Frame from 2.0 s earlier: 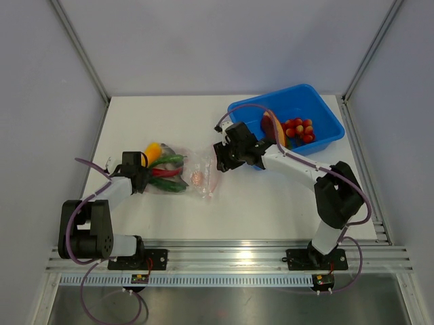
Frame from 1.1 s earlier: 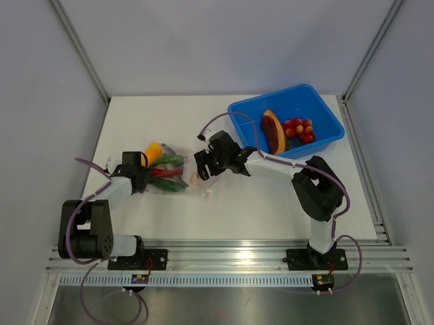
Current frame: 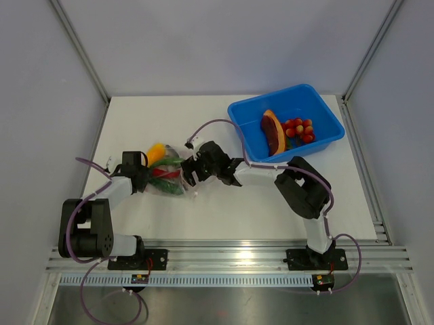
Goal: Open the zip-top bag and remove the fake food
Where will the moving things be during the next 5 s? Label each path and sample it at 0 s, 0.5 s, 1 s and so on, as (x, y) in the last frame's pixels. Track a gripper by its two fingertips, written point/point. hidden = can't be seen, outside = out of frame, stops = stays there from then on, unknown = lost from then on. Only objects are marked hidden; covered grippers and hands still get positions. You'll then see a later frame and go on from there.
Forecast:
dark green cucumber: (166, 186) (166, 186) (166, 186) (166, 186) (167, 186) (168, 187) (168, 187) (169, 186) (170, 184) (171, 183) (174, 182)
robot's left gripper: (145, 183)/(149, 174) (146, 183)/(150, 173) (146, 183)/(150, 173) (146, 183)/(151, 173) (146, 183)/(151, 174) (146, 184)/(150, 174) (146, 184)/(150, 174) (147, 183)/(151, 173) (148, 182)/(152, 172) (151, 181)/(156, 172) (155, 181)/(160, 172)
robot's right gripper: (184, 179)/(198, 169) (183, 183)/(196, 171) (183, 181)/(193, 173) (186, 180)/(195, 172) (195, 176)/(203, 170) (200, 168)/(212, 162) (194, 177)/(206, 168) (189, 178)/(203, 167) (187, 176)/(202, 165) (186, 171)/(201, 162) (187, 170)/(202, 162)

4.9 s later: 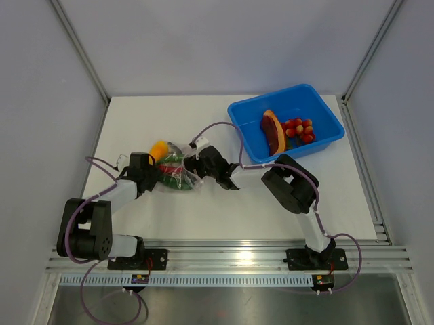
red chili pepper: (171, 169) (171, 169) (172, 169) (172, 170) (171, 170) (172, 170) (178, 173) (180, 173) (181, 174) stops
yellow-orange fruit: (157, 151) (157, 151) (157, 151) (157, 151) (157, 151) (159, 153) (165, 155) (169, 156) stops
green pepper: (171, 158) (171, 157) (172, 156) (172, 156) (172, 156) (172, 156) (176, 159) (177, 160) stops
robot's left gripper: (155, 181)/(160, 172) (156, 181)/(160, 172) (156, 181)/(161, 172) (150, 185)/(159, 171) (142, 180)/(152, 160) (153, 158)/(163, 139) (164, 161)/(176, 144) (167, 163)/(179, 147) (169, 167)/(181, 153) (170, 167)/(181, 153) (168, 170)/(177, 155)
robot's right gripper: (187, 172)/(201, 164) (188, 168)/(201, 161) (192, 164)/(201, 161) (190, 166)/(206, 160) (191, 165)/(206, 159) (190, 165)/(205, 159) (189, 165)/(205, 158) (192, 164)/(207, 158) (194, 162)/(206, 158) stops

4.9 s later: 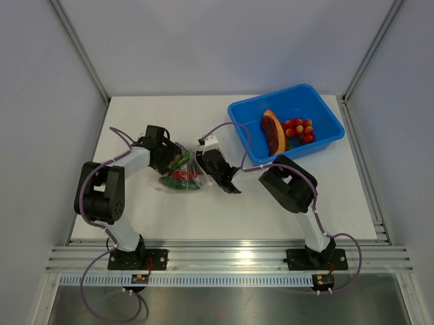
clear zip-top bag: (180, 169) (180, 169) (184, 169) (187, 169) (189, 169) (189, 169) (188, 169) (188, 169) (187, 169) (183, 170) (179, 172)
beige egg: hidden hidden hidden hidden hidden (255, 143) (256, 141) (258, 139) stops
yellow-orange fruit: (170, 158) (165, 154) (165, 154) (164, 155) (163, 155) stops
green pepper: (180, 162) (176, 163) (177, 163) (179, 163) (180, 162) (180, 162) (180, 162) (180, 162) (180, 163) (178, 166) (175, 170)
robot's left gripper: (169, 168)/(179, 154) (163, 172)/(171, 157) (162, 173)/(171, 158) (163, 172)/(172, 156) (155, 169)/(165, 150) (143, 186)/(152, 166) (145, 192)/(152, 173) (149, 190)/(153, 177) (151, 186)/(154, 177) stops
robot's right gripper: (196, 162)/(206, 159) (197, 162)/(206, 158) (206, 152)/(216, 149) (247, 130)/(257, 132) (261, 134)/(274, 139) (257, 133)/(273, 139) (232, 141)/(247, 142) (224, 155)/(233, 156) (212, 167)/(219, 167) (197, 173)/(206, 172) (184, 186)/(193, 184)

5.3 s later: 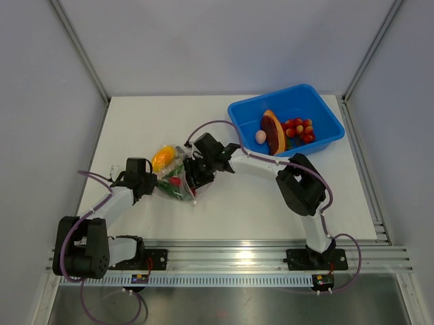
red chili pepper: (182, 184) (184, 180) (186, 175) (188, 171) (201, 165) hidden (255, 129) hidden hidden (266, 146) hidden
yellow-orange fruit: (163, 158) (162, 158) (161, 157) (161, 157) (153, 159) (149, 160) (149, 160) (150, 158) stops
green pepper: (174, 172) (174, 172) (174, 173) (174, 173) (175, 168) (175, 165) (175, 165) (177, 164) (179, 163) stops
robot's left gripper: (152, 184)/(154, 178) (152, 184)/(154, 178) (151, 184)/(153, 178) (147, 181)/(148, 177) (141, 182)/(141, 181) (141, 184)/(141, 183) (142, 185)/(142, 184) (144, 183)/(144, 183) (146, 183)/(146, 183) stops
robot's right gripper: (186, 190)/(194, 188) (189, 203)/(195, 200) (199, 200)/(201, 199) (208, 186)/(210, 184) (220, 179)/(222, 178) (235, 171)/(237, 170) (265, 154)/(267, 153) (277, 141)/(280, 141) (280, 142)/(282, 142) (275, 138)/(286, 138) (266, 135)/(281, 136)

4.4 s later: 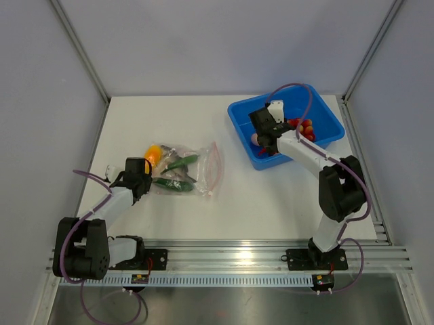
clear zip-top bag: (184, 171) (184, 171) (184, 171) (183, 170) (182, 169) (177, 170) (175, 173) (174, 177) (176, 181) (178, 181) (180, 181)
yellow-orange fruit: (153, 156) (153, 156) (153, 156) (153, 156) (153, 156) (155, 156) (159, 158) (162, 159) stops
dark green cucumber: (173, 184) (174, 184) (174, 184) (174, 183) (174, 183) (172, 185) (170, 188) (168, 191) stops
green pepper: (182, 162) (182, 162) (182, 162) (182, 162) (182, 162) (178, 165) (177, 169) (176, 172) (177, 175) stops
grey fish: (178, 164) (179, 164) (179, 164) (179, 164) (178, 164) (178, 165) (179, 167) (180, 169) (182, 172) stops
robot's right gripper: (276, 140)/(284, 140) (272, 135)/(289, 137) (234, 155)/(247, 150) (221, 171)/(232, 166) (209, 173)/(218, 167) (197, 187)/(205, 179) (191, 194)/(199, 186) (184, 203)/(191, 192) (180, 211)/(183, 199) (176, 202)/(180, 192) (181, 194)/(181, 194)

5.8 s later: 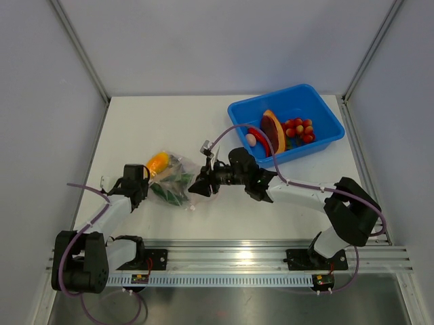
robot's left gripper: (143, 186)/(143, 186) (143, 188)/(143, 188) (143, 189)/(143, 189) (143, 189)/(143, 189) (147, 186)/(147, 186) (148, 185)/(148, 185) (148, 185)/(148, 185) (148, 185)/(148, 185) (149, 184)/(149, 184) (153, 185)/(153, 185) (153, 186)/(153, 186)
robot's right gripper: (189, 189)/(192, 183) (197, 192)/(203, 181) (208, 183)/(215, 173) (207, 187)/(212, 179) (194, 195)/(199, 185) (186, 201)/(193, 188) (182, 206)/(189, 191) (177, 211)/(184, 195) (175, 210)/(183, 195) (180, 206)/(188, 190) (187, 193)/(198, 176)

